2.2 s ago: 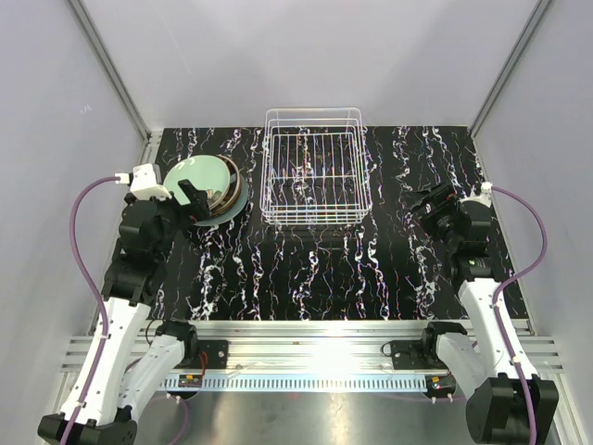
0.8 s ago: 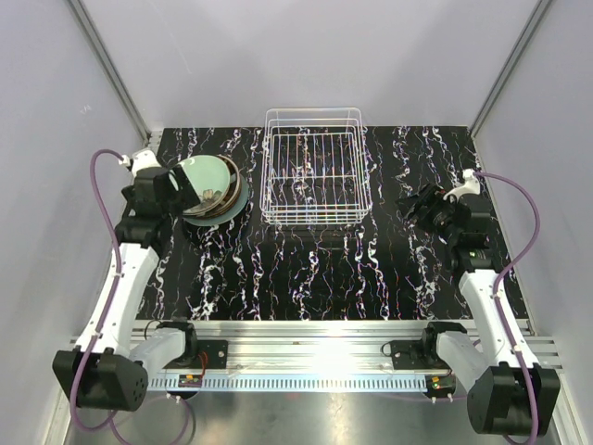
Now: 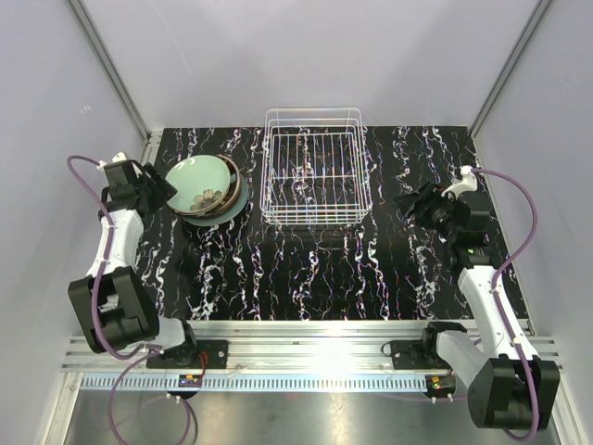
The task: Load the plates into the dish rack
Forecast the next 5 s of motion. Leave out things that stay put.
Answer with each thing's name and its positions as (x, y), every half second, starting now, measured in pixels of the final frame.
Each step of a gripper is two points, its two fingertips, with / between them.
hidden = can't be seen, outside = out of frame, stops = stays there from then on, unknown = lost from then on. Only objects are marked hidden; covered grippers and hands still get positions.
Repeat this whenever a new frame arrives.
robot's left gripper: (158, 203)/(175, 189) (163, 204)/(175, 193) (165, 201)/(175, 192) (166, 200)/(174, 192) (170, 198)/(172, 197) (171, 200)/(172, 198) (168, 201)/(169, 200) (167, 200)/(168, 199) (168, 202)/(169, 201) (168, 198)/(169, 197) (169, 196)/(170, 195)
robot's right gripper: (395, 198)/(410, 204) (394, 199)/(408, 204) (395, 199)/(408, 204) (395, 199)/(407, 204) (395, 200)/(406, 204) (349, 198)/(362, 198) (263, 197)/(278, 191) (229, 220)/(240, 200) (207, 214)/(214, 191) (206, 219)/(209, 201) (204, 206)/(206, 200)

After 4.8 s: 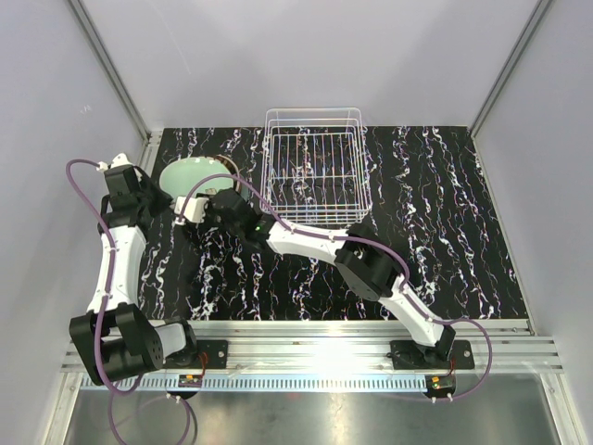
light green flower plate: (196, 180) (196, 179) (194, 185) (192, 185) (190, 182) (188, 178) (203, 159) (216, 150) (232, 146) (243, 144) (246, 145)
robot's left gripper: (169, 197)/(170, 196) (168, 193)/(169, 192) (155, 198)/(179, 181) (148, 193)/(176, 176) (136, 190)/(167, 173) (125, 188)/(158, 170) (124, 188)/(158, 170) (124, 188)/(158, 170) (125, 188)/(158, 170) (130, 187)/(163, 169) (135, 186)/(169, 170)
robot's right gripper: (204, 208)/(206, 198) (203, 205)/(204, 201) (196, 213)/(196, 210) (192, 209)/(193, 207) (191, 207)/(192, 205) (187, 202)/(188, 201) (197, 173)/(198, 172) (194, 148)/(195, 147) (219, 154)/(220, 153) (233, 130)/(234, 130) (239, 135)/(240, 135)

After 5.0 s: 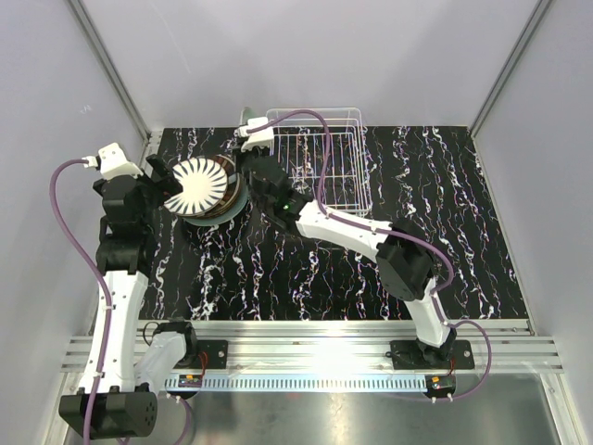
light green flower plate: (246, 146) (258, 154) (257, 154) (260, 156) (263, 160) (266, 167) (266, 170) (269, 171) stops
robot's left gripper: (135, 186)/(169, 170) (137, 186)/(171, 170) (138, 186)/(172, 170) (140, 186)/(174, 170) (141, 186)/(175, 170) (143, 185)/(177, 171) stops
robot's right gripper: (239, 136)/(241, 136) (254, 146)/(256, 146) (251, 143)/(252, 143) (255, 147)/(257, 147) (257, 147)/(259, 147) (260, 162)/(262, 162) (257, 162)/(260, 162) (252, 160)/(262, 160) (250, 157)/(264, 156) (250, 158)/(267, 157) (244, 154)/(263, 152)

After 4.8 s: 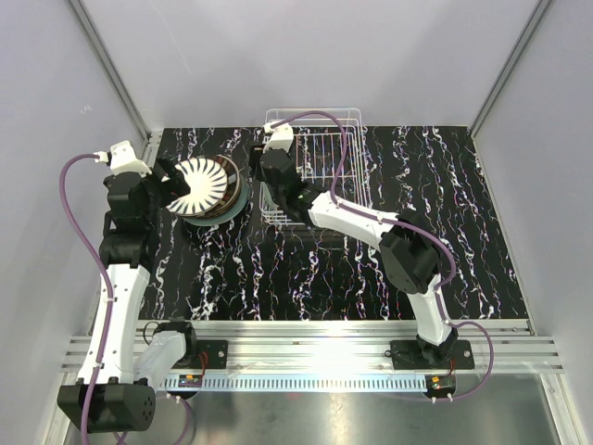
robot's left gripper: (147, 185)/(180, 171) (148, 185)/(181, 172) (148, 186)/(182, 172) (152, 188)/(185, 175) (154, 192)/(186, 177) (147, 200)/(176, 182) (145, 215)/(170, 195) (157, 212)/(172, 198) (168, 209)/(172, 204) (168, 206)/(168, 205) (163, 198)/(164, 198)
robot's right gripper: (250, 156)/(269, 155) (242, 155)/(261, 153) (239, 155)/(258, 152) (265, 153)/(287, 147) (321, 202)/(343, 197) (344, 216)/(361, 214) (374, 199)/(385, 201) (371, 193)/(381, 195) (371, 196)/(380, 198) (368, 197)/(378, 199) (337, 179)/(353, 175)

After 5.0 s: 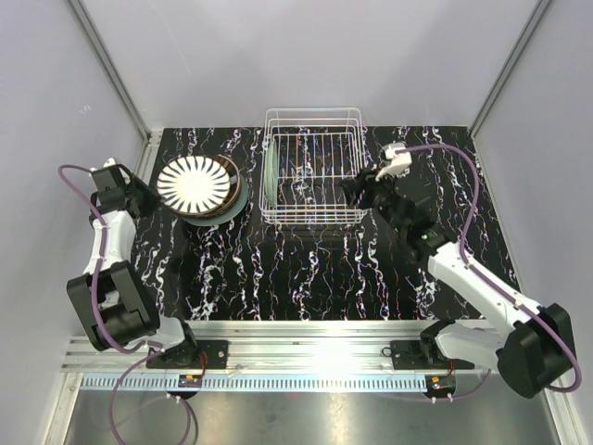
white plate with dark stripes: (194, 184) (194, 186) (191, 189) (192, 187) (193, 185) (194, 182) (192, 182) (191, 182) (191, 179) (190, 174) (188, 146)
robot's left gripper: (164, 198)/(164, 198) (164, 200)/(164, 199) (161, 202)/(161, 201) (162, 201)/(162, 201) (163, 200)/(164, 200) (163, 197)/(163, 196) (160, 189)/(162, 187) (154, 198)/(172, 175) (137, 198)/(157, 174) (122, 204)/(143, 178) (123, 204)/(144, 178)
robot's right gripper: (341, 181)/(356, 178) (244, 192)/(258, 171) (212, 220)/(219, 196) (198, 219)/(204, 194) (195, 216)/(202, 192) (193, 209)/(197, 194) (190, 199)/(190, 196) (190, 198)/(190, 195) (189, 197)/(189, 194) (187, 191)/(188, 188) (185, 162)/(187, 159)

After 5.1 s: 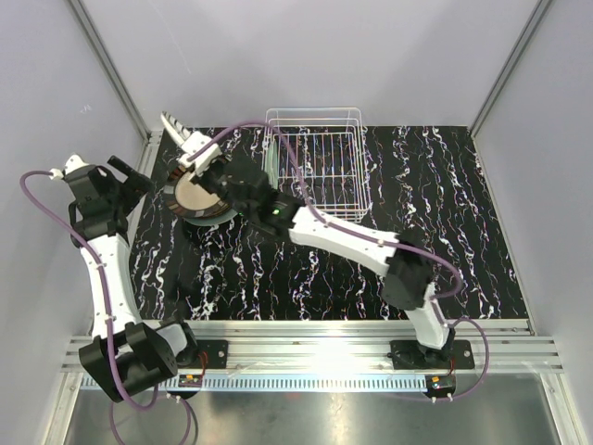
white plate with dark stripes: (188, 142) (264, 119) (304, 148) (291, 163) (283, 167) (279, 171) stops
robot's left gripper: (124, 204)/(146, 178) (131, 199)/(154, 176) (135, 197)/(159, 175) (136, 197)/(160, 174) (137, 197)/(161, 174) (139, 196)/(163, 174) (141, 196)/(165, 173) (143, 196)/(166, 173) (144, 196)/(167, 174) (146, 203)/(168, 180) (148, 214)/(168, 190)
robot's right gripper: (190, 158)/(193, 155) (264, 139)/(268, 137) (297, 156)/(301, 156) (286, 164)/(290, 164) (278, 165)/(281, 165) (275, 174)/(278, 174) (275, 176)/(278, 176) (267, 166)/(274, 166) (270, 157)/(281, 158) (296, 178)/(308, 178) (353, 193)/(364, 196)

